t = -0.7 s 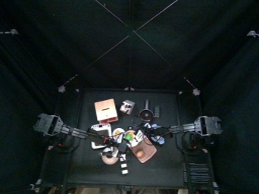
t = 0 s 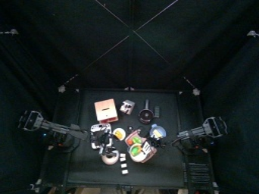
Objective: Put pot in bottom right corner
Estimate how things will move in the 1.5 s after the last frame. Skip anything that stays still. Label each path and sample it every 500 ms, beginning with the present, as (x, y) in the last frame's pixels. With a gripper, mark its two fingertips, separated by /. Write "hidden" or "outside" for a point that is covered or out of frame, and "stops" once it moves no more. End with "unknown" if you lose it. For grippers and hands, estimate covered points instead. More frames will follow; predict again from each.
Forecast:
small pot with toy vegetables: (138, 153) (150, 167) (153, 168) (156, 170)
left gripper: (108, 126)/(96, 128) (101, 126)/(93, 130) stops
right gripper: (145, 154)/(141, 149) (156, 167)/(153, 163) (158, 168)/(155, 164) (159, 169)/(157, 165)

